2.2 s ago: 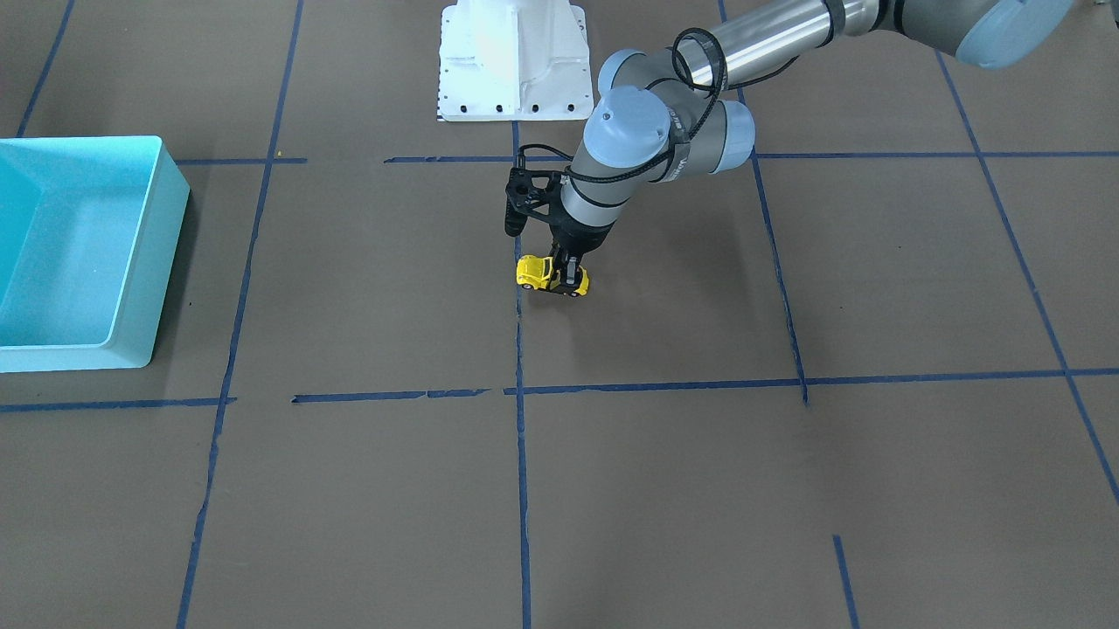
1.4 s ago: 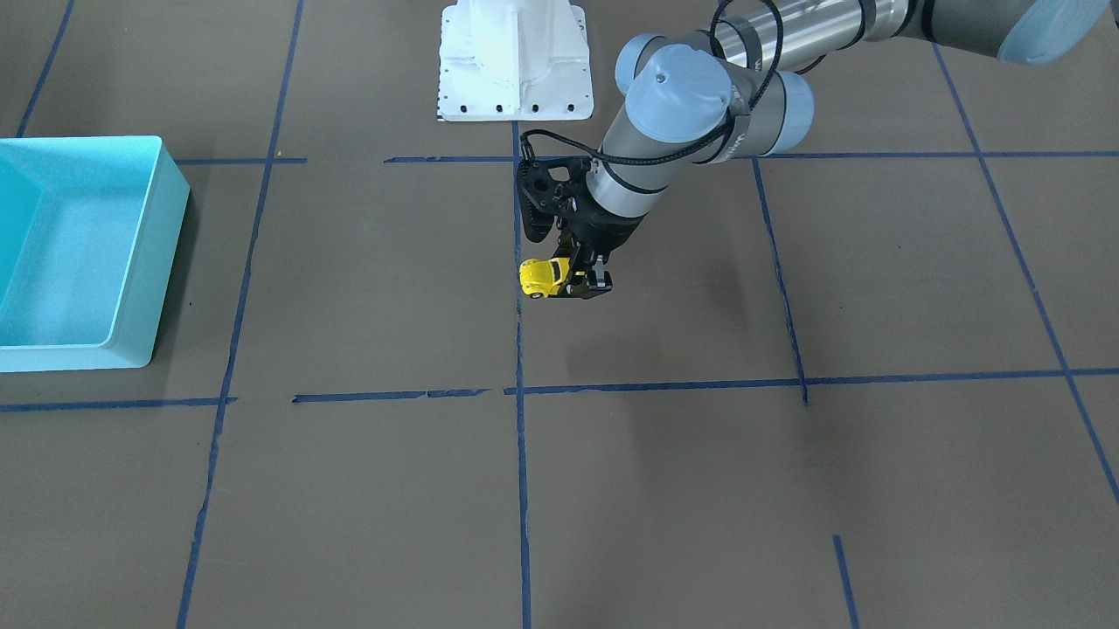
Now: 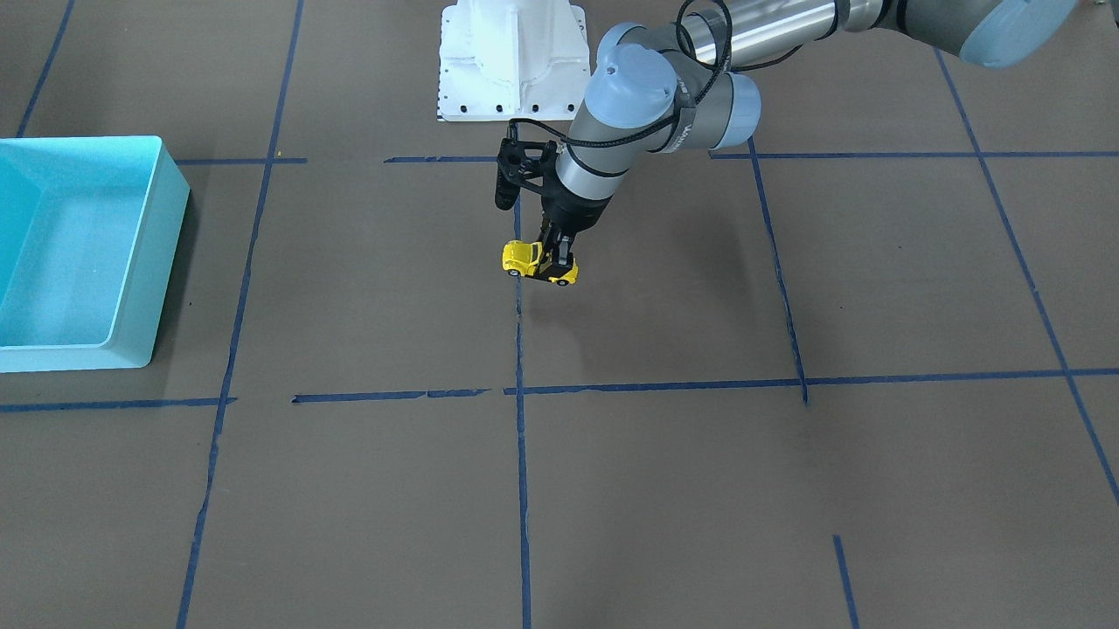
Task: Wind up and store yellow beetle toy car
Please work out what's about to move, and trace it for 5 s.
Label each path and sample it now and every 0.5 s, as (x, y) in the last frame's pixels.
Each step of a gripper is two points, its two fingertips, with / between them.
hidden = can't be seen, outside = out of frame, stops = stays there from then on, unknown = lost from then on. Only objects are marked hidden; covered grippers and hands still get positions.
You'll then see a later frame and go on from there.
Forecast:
yellow beetle toy car: (540, 264) (533, 259) (534, 260) (537, 262) (541, 264) (552, 268) (562, 272) (563, 276) (376, 269) (260, 266) (215, 264)
robot's left gripper: (537, 273)/(539, 249) (530, 270)/(532, 246) (530, 273)/(531, 249) (531, 272)/(532, 248) (538, 275)/(540, 252) (569, 285)/(569, 262) (616, 291)/(616, 266) (659, 303)/(657, 252) (690, 311)/(682, 256) (738, 296)/(712, 239) (837, 304)/(784, 257)

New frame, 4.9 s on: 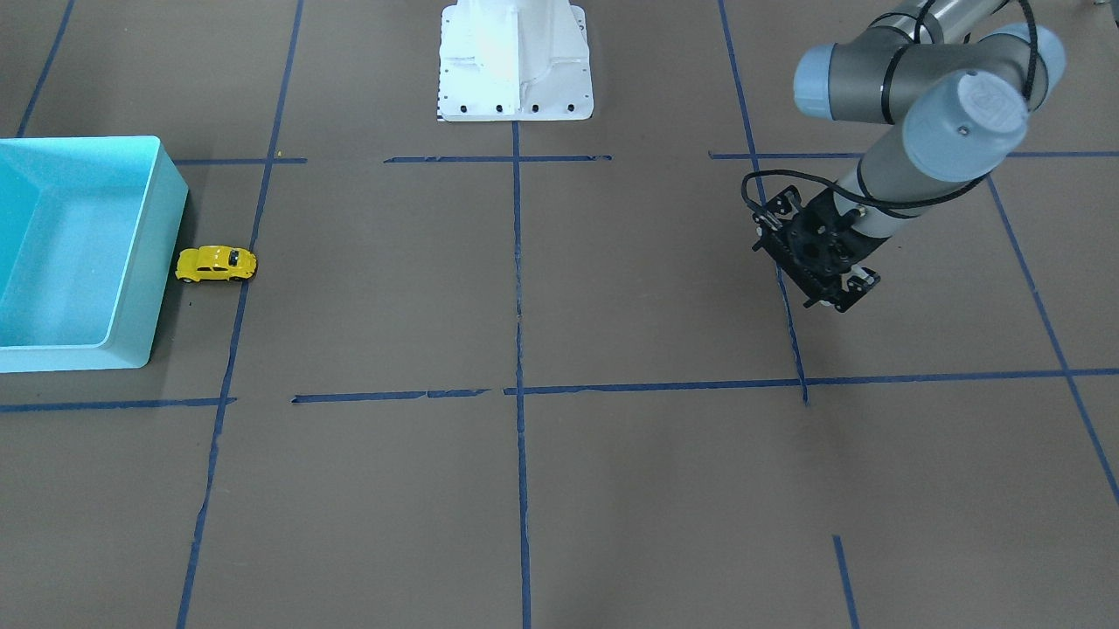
robot's left gripper: (806, 300)/(759, 249) (932, 310)/(861, 280) (1085, 288)/(1003, 285) outside/(1098, 241) outside outside outside outside stops
robot's right gripper: outside outside outside (123, 204)/(60, 254) (184, 175)/(129, 233) (225, 129)/(184, 192) (243, 133)/(216, 192) (213, 161)/(198, 216) (225, 187)/(213, 241) (231, 215)/(222, 269) (218, 226)/(211, 279)

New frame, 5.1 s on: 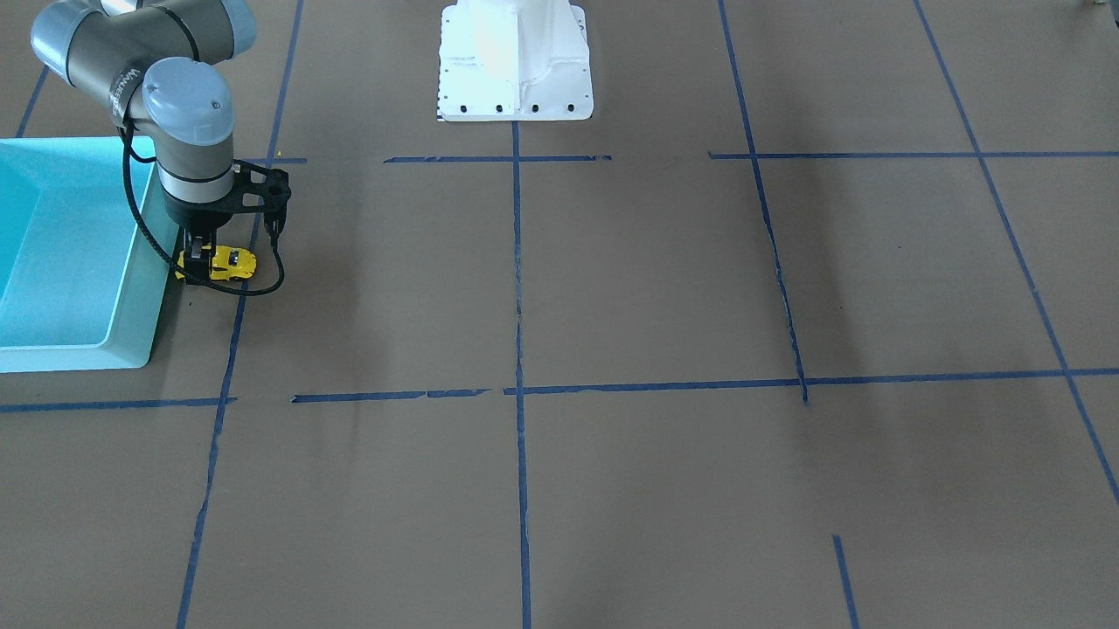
yellow beetle toy car: (215, 264) (215, 264) (213, 258) (207, 239) (185, 228) (139, 229) (92, 231) (65, 237) (77, 250) (87, 262) (87, 262)
robot's right gripper: (215, 231)/(209, 282) (222, 235)/(217, 285) (227, 246)/(224, 278) (223, 239)/(221, 265) (199, 200)/(197, 227) (120, 185)/(119, 214) (76, 201)/(72, 228) (74, 222)/(69, 248) (77, 226)/(72, 253) (88, 223)/(81, 260) (73, 207)/(55, 263)

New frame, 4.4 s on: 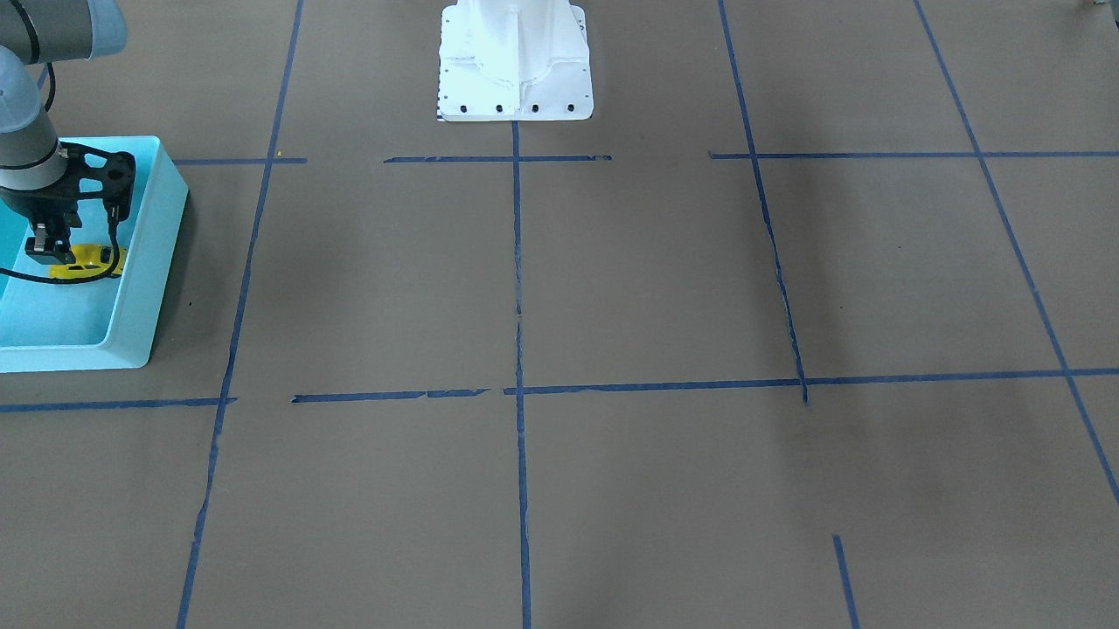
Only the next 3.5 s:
robot's right gripper: (87, 224)/(80, 260) (78, 210)/(63, 262) outside outside outside outside stops

